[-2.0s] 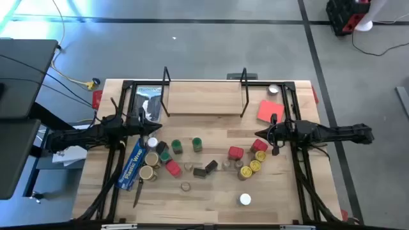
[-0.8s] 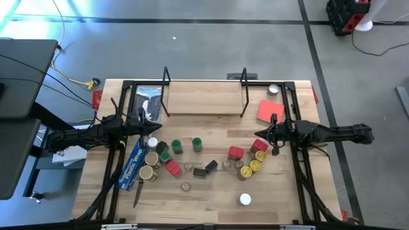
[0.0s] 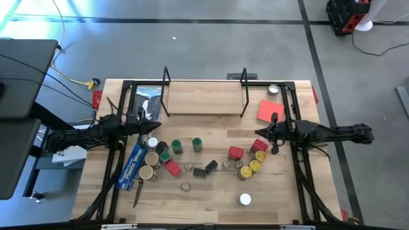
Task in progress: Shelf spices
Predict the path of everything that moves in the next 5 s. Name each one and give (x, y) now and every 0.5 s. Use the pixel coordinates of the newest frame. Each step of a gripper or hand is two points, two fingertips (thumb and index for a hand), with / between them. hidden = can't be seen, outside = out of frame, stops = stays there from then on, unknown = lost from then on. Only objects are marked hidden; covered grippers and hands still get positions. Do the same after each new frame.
black spice tin: (211, 167) (211, 167) (211, 167) (211, 167) (211, 167) (211, 167) (211, 167) (211, 167) (211, 167) (212, 159) (220, 123)
robot's left gripper: (161, 123)/(161, 123) (158, 120)/(158, 120) (158, 117)/(158, 117) (154, 111)/(154, 111) (162, 117)/(162, 117) (165, 119)/(165, 119) (170, 124)/(170, 124) (172, 126)/(172, 126) stops
robot's right gripper: (254, 131)/(254, 131) (261, 122)/(261, 122) (262, 114)/(262, 114) (254, 120)/(254, 118) (230, 126)/(231, 120) (224, 145)/(222, 139) (219, 169)/(214, 159) (213, 170)/(208, 160) (213, 170)/(208, 161) (212, 168)/(209, 163) (219, 138)/(217, 133)

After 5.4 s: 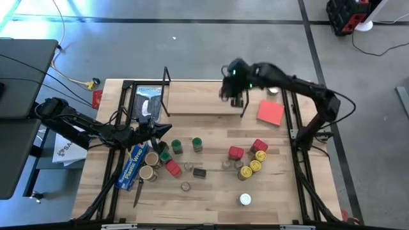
black spice tin: (226, 93) (229, 87) (229, 84) (230, 83) stops
human hand: outside (249, 222)/(256, 211) (251, 217)/(258, 205) (252, 214)/(259, 201) (253, 214)/(260, 199) (254, 215)/(261, 200) outside outside outside outside outside
robot's right gripper: (226, 93)/(226, 88) (229, 87)/(229, 82) (229, 84)/(230, 79) (231, 83)/(232, 78) (231, 84)/(232, 78) (232, 82)/(233, 74) (225, 106)/(224, 98) (208, 165)/(205, 155) (198, 175)/(196, 164) (198, 176)/(196, 165) (199, 178)/(198, 167)

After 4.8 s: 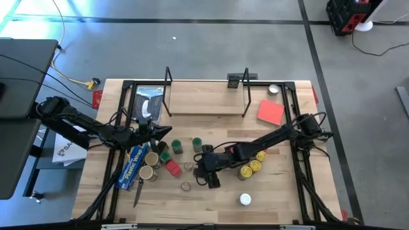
black spice tin: (199, 173) (199, 173) (200, 173) (208, 161) (225, 119) (228, 110) (231, 101) (233, 93) (234, 91) stops
human hand: outside outside outside outside outside outside outside (258, 228)/(266, 218) (263, 228)/(270, 221) (267, 229)/(274, 224) outside
robot's right gripper: (199, 177)/(197, 166) (200, 180)/(198, 169) (200, 177)/(199, 172) (207, 168)/(206, 162) (226, 112)/(226, 107) (230, 99)/(230, 95) (231, 97)/(232, 90) (235, 92)/(237, 85) (236, 89)/(238, 82) (238, 88)/(240, 81) (228, 106)/(229, 98)

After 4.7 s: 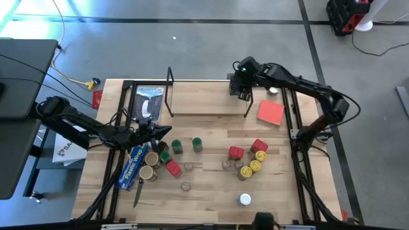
white-lidded shaker: (153, 143) hidden hidden hidden (153, 143) (153, 143) (153, 143) (156, 152) (162, 167) hidden hidden
robot's left gripper: (171, 126)/(171, 126) (177, 130)/(177, 130) (167, 147)/(167, 147) (154, 141)/(158, 146) (145, 137)/(155, 145) (147, 140)/(156, 147) (152, 141)/(158, 147) (148, 130)/(154, 136) (153, 161)/(159, 167) (154, 201)/(161, 208) (157, 198)/(165, 206)
robot's right gripper: (238, 86)/(240, 79) (226, 129)/(224, 120) (231, 157)/(229, 148) (231, 157)/(229, 148) (230, 157)/(228, 149) (230, 157)/(228, 149) (230, 157)/(228, 149) (230, 157)/(228, 149) (229, 156)/(227, 148) stops

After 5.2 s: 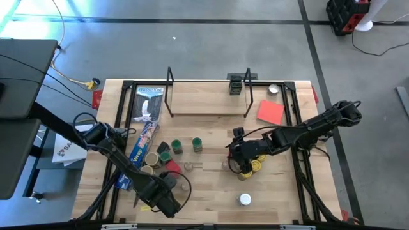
black spice tin: (162, 148) (162, 148) hidden (163, 148) (168, 145) (178, 139) (182, 133) (184, 132) (192, 130) (202, 124) (204, 123)
robot's left gripper: (157, 192)/(166, 202) (155, 174)/(164, 183) (157, 141)/(163, 148) (163, 145)/(164, 146) (165, 144)/(165, 144) (182, 127)/(182, 127) (181, 123)/(183, 126) (166, 127)/(171, 132) (192, 130)/(193, 131) (202, 128)/(203, 129) (181, 132)/(182, 134)
robot's right gripper: (227, 156)/(225, 147) (227, 156)/(225, 147) (226, 156)/(225, 147) (226, 156)/(225, 147) (226, 156)/(225, 147) (226, 156)/(225, 147) (226, 156)/(224, 147) (226, 156)/(224, 147) (226, 156)/(224, 147) (222, 145)/(222, 136) (204, 129)/(205, 122)

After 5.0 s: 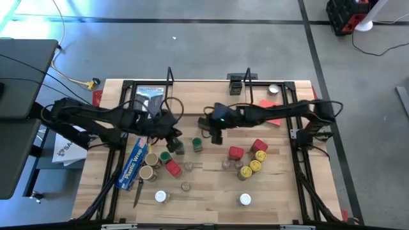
black spice tin: (204, 123) (204, 123) (204, 124) (210, 120) (223, 109) (234, 100) (235, 96) stops
robot's right gripper: (204, 129)/(205, 122) (201, 123)/(202, 116) (202, 126)/(203, 120) (208, 122)/(208, 117) (230, 101)/(230, 97) (231, 101)/(231, 97) (234, 97)/(234, 92) stops

